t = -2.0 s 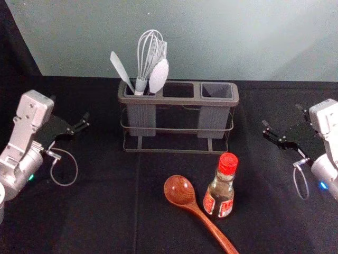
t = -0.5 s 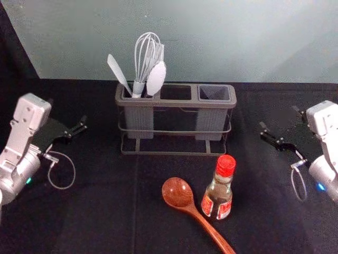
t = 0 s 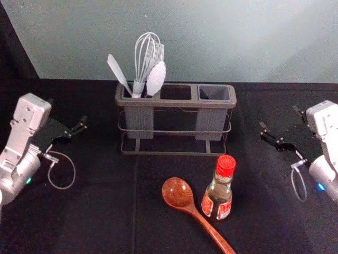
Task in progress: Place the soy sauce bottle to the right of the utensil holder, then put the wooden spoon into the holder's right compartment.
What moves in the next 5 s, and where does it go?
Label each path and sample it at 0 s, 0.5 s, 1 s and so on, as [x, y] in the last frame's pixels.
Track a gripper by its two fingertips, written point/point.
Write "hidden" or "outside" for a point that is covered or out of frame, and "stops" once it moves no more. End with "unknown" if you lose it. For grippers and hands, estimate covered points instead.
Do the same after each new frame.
soy sauce bottle with red cap: [219, 188] [219, 188] [219, 188] [219, 188] [219, 188] [219, 188] [219, 188] [219, 188] [219, 189] [225, 186] [247, 169]
robot's right gripper: [264, 130]/[295, 114] [264, 130]/[295, 114] [266, 131]/[298, 115] [270, 146]/[301, 127] [270, 167]/[300, 144] [256, 189]/[283, 163] [222, 191]/[249, 165] [208, 180]/[236, 155] [210, 175]/[231, 158] [216, 169]/[227, 160] [242, 151]/[254, 142]

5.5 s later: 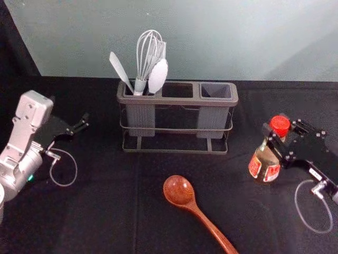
soy sauce bottle with red cap: [269, 151] [264, 137] [257, 126] [252, 122] [250, 122] [248, 121] stops
robot's right gripper: [265, 134]/[278, 125] [265, 119]/[277, 112] [256, 105]/[268, 100] [252, 100]/[263, 96] [249, 102]/[260, 97] [248, 101]/[260, 97] [258, 86]/[286, 78] [245, 100]/[278, 86] [212, 139]/[244, 119] [180, 175]/[211, 153] [174, 180]/[205, 160]

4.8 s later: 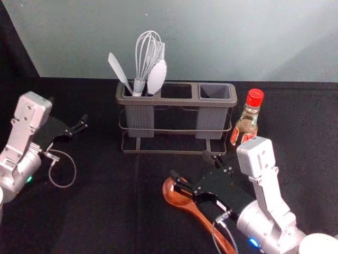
wooden spoon: [199, 215] [199, 215] [199, 215] [199, 215] [199, 215] [199, 215] [199, 215] [199, 215] [199, 214] [214, 201] [232, 186]
robot's right gripper: [174, 180]/[205, 160] [175, 180]/[205, 159] [173, 181]/[204, 160] [171, 200]/[200, 176] [169, 207]/[197, 186] [164, 209]/[192, 188] [163, 210]/[191, 190] [162, 210]/[190, 190] [164, 207]/[187, 190] [178, 194]/[202, 177] [196, 173]/[222, 155]

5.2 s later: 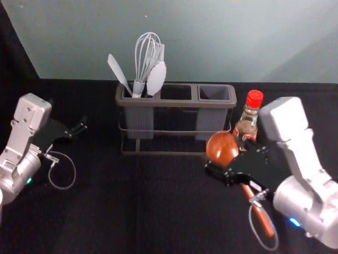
wooden spoon: [239, 180] [252, 160] [258, 148] [256, 149] [256, 145] [252, 126] [240, 88] [229, 53] [222, 39] [219, 44] [215, 57]
robot's right gripper: [206, 163]/[233, 145] [224, 143]/[255, 124] [234, 131]/[269, 113] [233, 133]/[267, 115] [233, 133]/[267, 114] [228, 112]/[262, 93] [216, 73]/[249, 55] [203, 34]/[237, 14] [198, 20]/[230, 1] [197, 24]/[229, 7] [198, 39]/[228, 24]

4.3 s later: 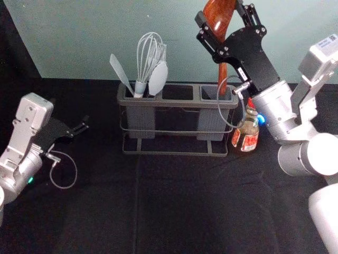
wooden spoon: [221, 39] [217, 51] [214, 65] [213, 74] [212, 83] [212, 89] [213, 86] [217, 85] [222, 86] stops
robot's right gripper: [199, 20]/[231, 3] [198, 32]/[230, 17] [197, 46]/[226, 32] [197, 60]/[226, 47] [196, 69]/[225, 56] [197, 70]/[226, 57] [201, 62]/[236, 47] [231, 33]/[271, 17] [275, 18]/[319, 3] [297, 37]/outside [285, 86]/[319, 73]

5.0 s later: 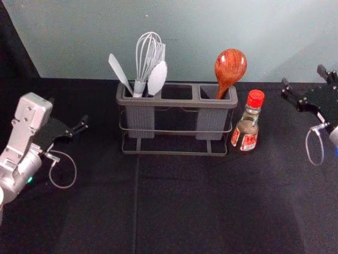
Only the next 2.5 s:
robot's right gripper: [285, 86]/[319, 73] [273, 105]/[305, 92] [268, 112]/[299, 99] stops

